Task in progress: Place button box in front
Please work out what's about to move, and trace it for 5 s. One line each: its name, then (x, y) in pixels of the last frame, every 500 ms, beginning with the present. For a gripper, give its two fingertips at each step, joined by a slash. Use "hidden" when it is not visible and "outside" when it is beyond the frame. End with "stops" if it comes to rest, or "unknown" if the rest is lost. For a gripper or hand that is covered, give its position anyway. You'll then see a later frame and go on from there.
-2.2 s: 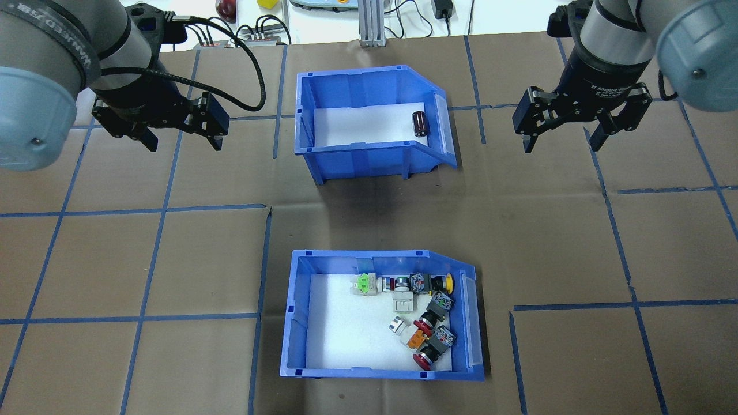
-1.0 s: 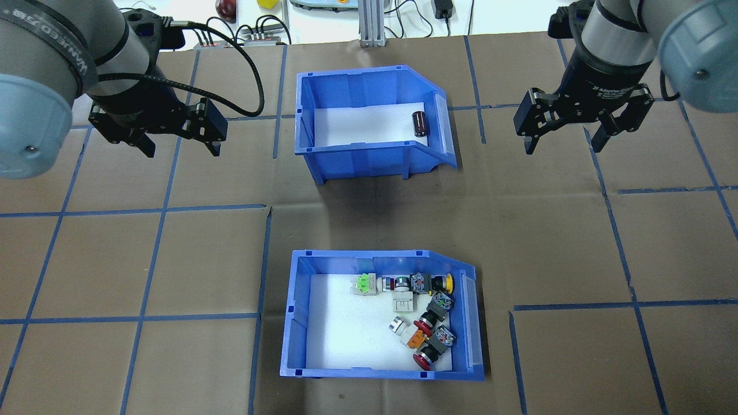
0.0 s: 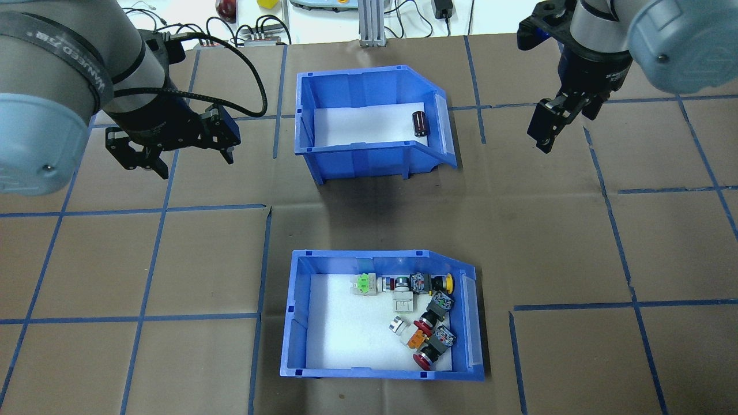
blue bin with push buttons: (382, 314) (382, 314) (382, 314) (382, 314) (382, 314) (381, 310) (375, 295) (354, 265) (327, 213) (323, 136) (349, 115)
blue bin with dark capacitors: (374, 123) (374, 123) (374, 123) (374, 123) (374, 123) (373, 122) (374, 114) (391, 94) (459, 73) (550, 81) (574, 106)
robot's left gripper: (170, 173)/(229, 160) (202, 243)/(256, 211) (269, 329)/(299, 275) (330, 364)/(340, 306) (363, 396)/(362, 337) (369, 379)/(368, 364) (356, 353)/(356, 353) (342, 316)/(342, 316) (304, 250)/(304, 250) (313, 176)/(313, 176) (350, 146)/(350, 146)
robot's right gripper: (543, 148)/(586, 118) (499, 120)/(515, 82) (417, 125)/(421, 88) (358, 158)/(358, 122) (346, 169)/(346, 137) (353, 158)/(353, 150) (372, 142)/(372, 141) (398, 114)/(398, 113) (486, 93)/(486, 92) (562, 107)/(561, 106) (596, 154)/(596, 153)

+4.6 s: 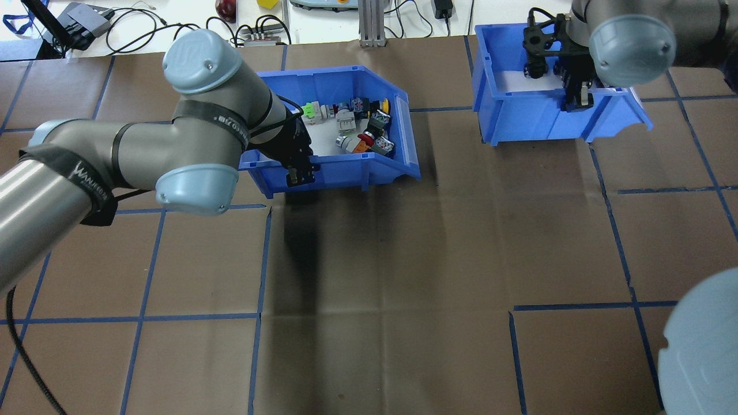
blue bin with push buttons: (325, 128) (352, 113) (376, 119) (385, 123) (384, 127) stops
blue bin with dark capacitors: (558, 83) (577, 109) (593, 157) (593, 186) (592, 200) (583, 214) (553, 228) (508, 241) (441, 266) (428, 277) (426, 282)
robot's left gripper: (317, 168)/(317, 168) (354, 146)/(354, 146) (373, 153)/(373, 153) (378, 158)/(377, 149) (375, 172)/(373, 134) (364, 165)/(365, 125) (260, 157)/(296, 117) (185, 146)/(246, 127) (152, 144)/(216, 141) (136, 141)/(201, 144) (134, 139)/(200, 144)
robot's right gripper: (568, 111)/(568, 110) (599, 160)/(599, 159) (609, 211)/(609, 210) (610, 235)/(609, 233) (612, 248)/(612, 246) (603, 263)/(603, 261) (556, 276)/(555, 274) (493, 297)/(493, 294) (442, 324)/(442, 321) (431, 342)/(430, 316) (426, 356)/(427, 300)

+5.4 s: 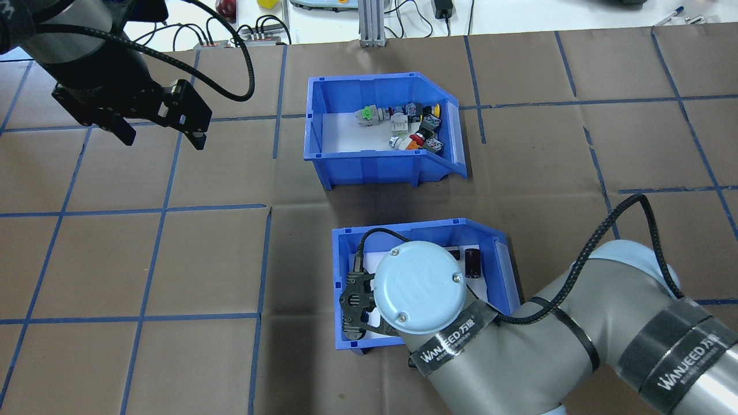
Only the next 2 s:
robot's right gripper: (420, 343)/(422, 285) (439, 290)/(450, 232) (503, 212)/(539, 168) (535, 161)/(598, 146) (534, 140)/(601, 141)

